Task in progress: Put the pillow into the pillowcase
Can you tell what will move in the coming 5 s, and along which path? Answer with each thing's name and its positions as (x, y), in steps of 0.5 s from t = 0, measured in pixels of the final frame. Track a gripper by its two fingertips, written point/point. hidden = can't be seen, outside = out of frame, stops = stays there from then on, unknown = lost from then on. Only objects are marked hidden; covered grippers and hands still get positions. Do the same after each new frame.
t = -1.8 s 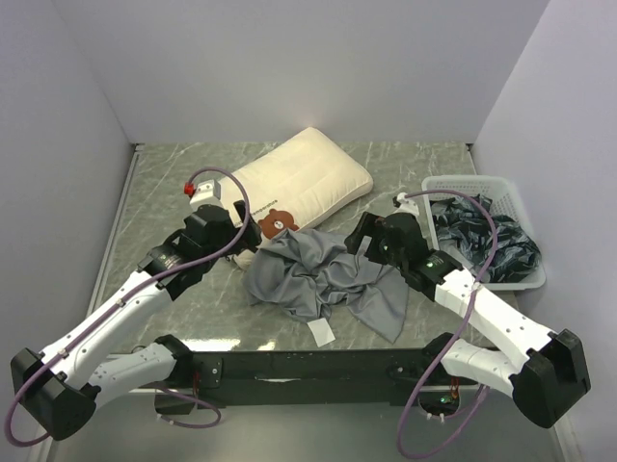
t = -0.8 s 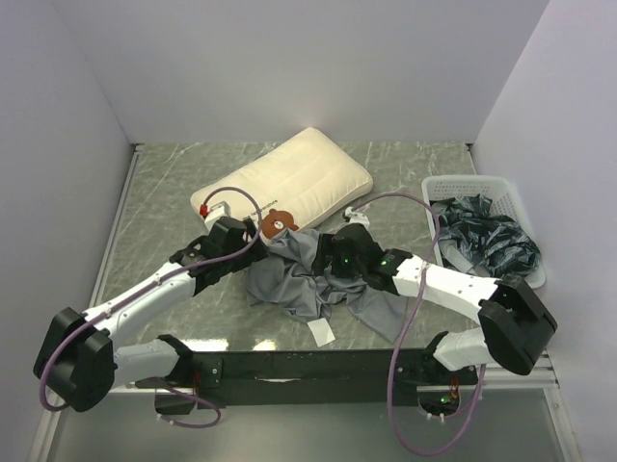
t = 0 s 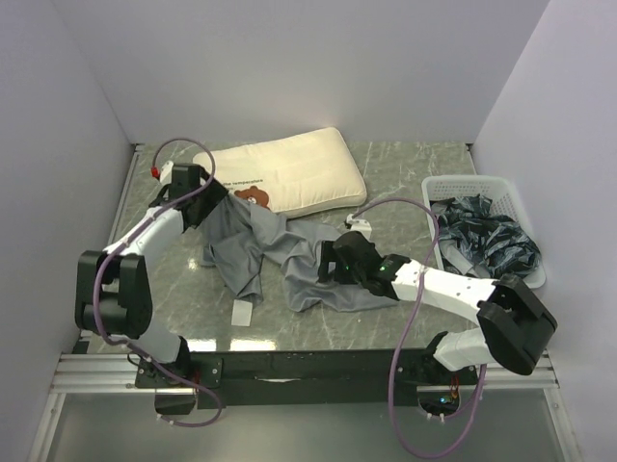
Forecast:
grey pillowcase: (289, 256) (282, 255) (293, 252) (308, 253) (313, 258) stops
robot's left gripper: (204, 215)/(224, 193) (193, 245)/(214, 220) (222, 283)/(240, 265) (227, 265)/(229, 263) (214, 268)/(228, 257) (215, 256)/(239, 239) (219, 235)/(245, 219) (217, 238)/(242, 221) (201, 246)/(222, 226) (196, 228)/(214, 208) (212, 239)/(224, 223)
robot's right gripper: (320, 272)/(349, 272) (299, 297)/(328, 291) (324, 287)/(330, 287) (398, 239)/(398, 239) (405, 223)/(419, 230) (363, 263)/(384, 267) (375, 275)/(398, 287) (386, 284)/(386, 284) (417, 236)/(417, 236) stops

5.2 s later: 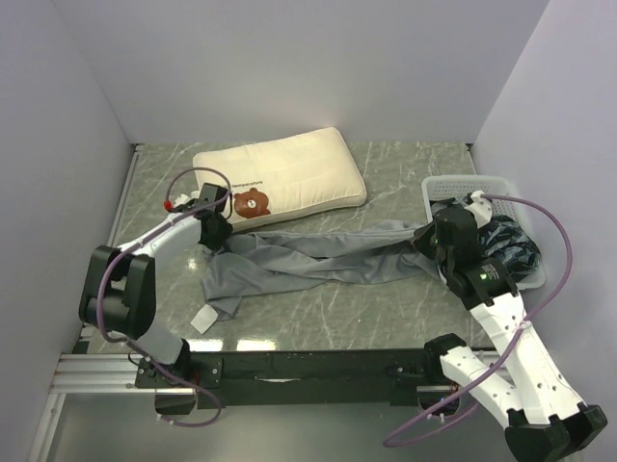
grey pillowcase: (312, 261) (323, 226) (318, 221) (279, 250) (278, 251) (278, 251) (272, 248) (301, 195) (282, 161) (289, 207) (291, 229)
robot's left gripper: (219, 245)/(225, 237) (181, 183)/(181, 183) (153, 179)/(153, 179) (163, 177)/(163, 177) (166, 186)/(166, 186) (169, 190)/(169, 190) (170, 190)/(170, 190) (148, 140)/(148, 140) (122, 73)/(122, 73) (185, 223)/(185, 223) (210, 278)/(210, 278)
robot's right gripper: (418, 231)/(418, 231) (443, 172)/(443, 172) (462, 138)/(462, 138) (364, 197)/(389, 208) (358, 294)/(381, 301) (342, 309)/(365, 314) (348, 281)/(348, 281) (470, 111)/(470, 111) (433, 89)/(433, 89) (422, 216)/(422, 216) (373, 254)/(392, 265)

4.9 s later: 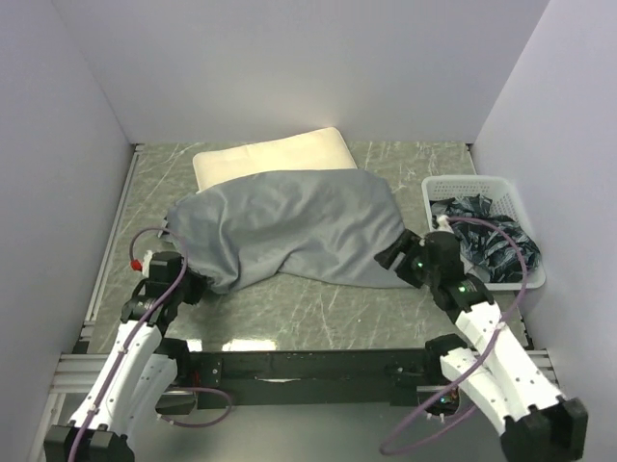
grey pillowcase: (291, 229) (291, 228) (291, 228) (292, 230) (293, 233) (294, 235) (294, 241) (301, 251) (311, 261) stops
robot's left gripper: (211, 279)/(211, 279) (199, 261)/(199, 261) (196, 262)/(196, 262) (228, 281)/(228, 281) (234, 288)/(234, 288) (233, 285)/(233, 285) (251, 291)/(251, 291) (271, 323)/(272, 322) (247, 234)/(278, 218) (251, 198)/(281, 188) (253, 190)/(253, 190)
robot's right gripper: (376, 257)/(395, 269) (294, 271)/(319, 267) (319, 275)/(319, 275) (360, 309)/(360, 309) (326, 262)/(350, 264) (343, 273)/(343, 273) (376, 267)/(376, 267) (387, 286)/(387, 286) (367, 280)/(392, 287) (335, 268)/(362, 271) (293, 274)/(317, 272)

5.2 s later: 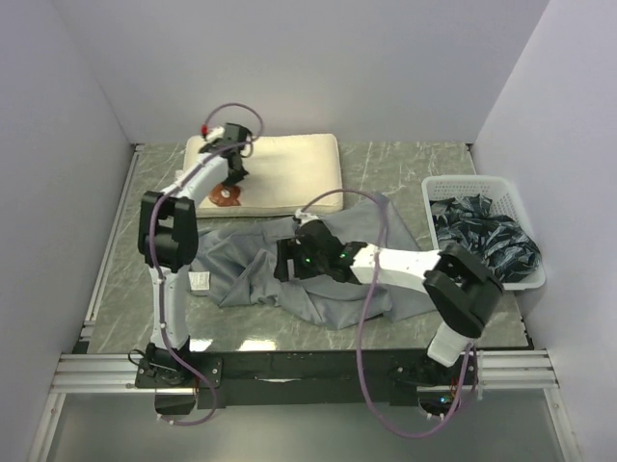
cream pillow with bear print: (262, 175) (242, 176) stops
grey pillowcase: (313, 264) (313, 264) (313, 267) (313, 272) (313, 272) (313, 272) (313, 272) (313, 272) (314, 272) (324, 272) (337, 270)
robot's left gripper: (232, 184)/(232, 184) (192, 184)/(214, 169) (185, 200)/(207, 179) (178, 210)/(202, 187) (154, 195)/(178, 168) (175, 227)/(196, 202) (200, 251)/(220, 228) (205, 259)/(222, 239) (216, 270)/(225, 259) (280, 226)/(280, 226) (319, 220)/(322, 219)
robot's right gripper: (275, 275)/(299, 270) (261, 269)/(266, 268) (244, 318)/(244, 318) (247, 353)/(265, 332) (215, 312)/(233, 291) (234, 324)/(238, 317) (265, 284)/(265, 284) (291, 266)/(291, 266) (294, 266)/(294, 266) (311, 298)/(311, 298) (321, 304)/(328, 304)

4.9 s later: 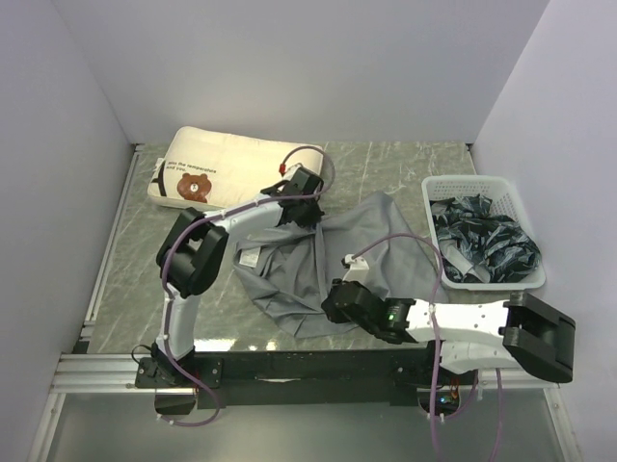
robot's left gripper: (319, 219)/(319, 219) (303, 204)/(332, 198) (293, 175)/(324, 171) (297, 192)/(327, 189) (296, 196)/(321, 195) (313, 218)/(333, 219) (319, 222)/(347, 226) (307, 213)/(334, 216) (309, 227)/(335, 229) (306, 228)/(333, 227) (284, 221)/(314, 218)
robot's right gripper: (323, 304)/(325, 304) (319, 293)/(339, 293) (314, 277)/(335, 277) (278, 268)/(299, 263) (274, 278)/(280, 276) (305, 325)/(305, 325) (306, 334)/(306, 334) (310, 334)/(310, 334) (312, 288)/(326, 286) (310, 248)/(324, 248) (298, 239)/(313, 240)

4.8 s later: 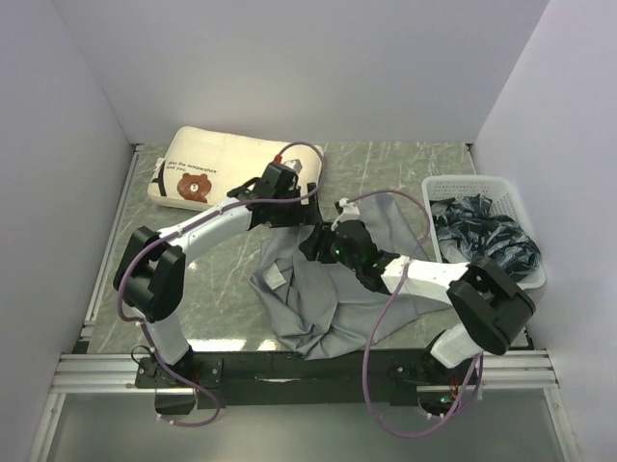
cream pillow with bear print: (240, 176) (240, 176) (240, 176) (221, 174) (193, 191) (189, 223) (201, 254) (212, 252) (216, 249) stops
grey pillowcase: (346, 278) (346, 277) (346, 277) (346, 278) (346, 275) (347, 274) (349, 274) (355, 275) (357, 271) (357, 271) (360, 268)
robot's left gripper: (293, 225)/(322, 223) (272, 213)/(304, 210) (277, 179)/(308, 181) (282, 186)/(282, 186) (226, 175)/(226, 175) (227, 247)/(227, 247) (252, 271)/(252, 271) (268, 267)/(268, 267) (275, 264)/(275, 264) (276, 263)/(276, 263) (282, 261)/(282, 261)
robot's right gripper: (301, 245)/(315, 245) (305, 225)/(321, 227) (327, 235)/(327, 235) (327, 244)/(327, 244) (316, 215)/(316, 215) (315, 210)/(315, 210) (318, 214)/(318, 214) (318, 215)/(320, 215) (335, 261)/(350, 262) (327, 285)/(340, 286) (314, 266)/(314, 266)

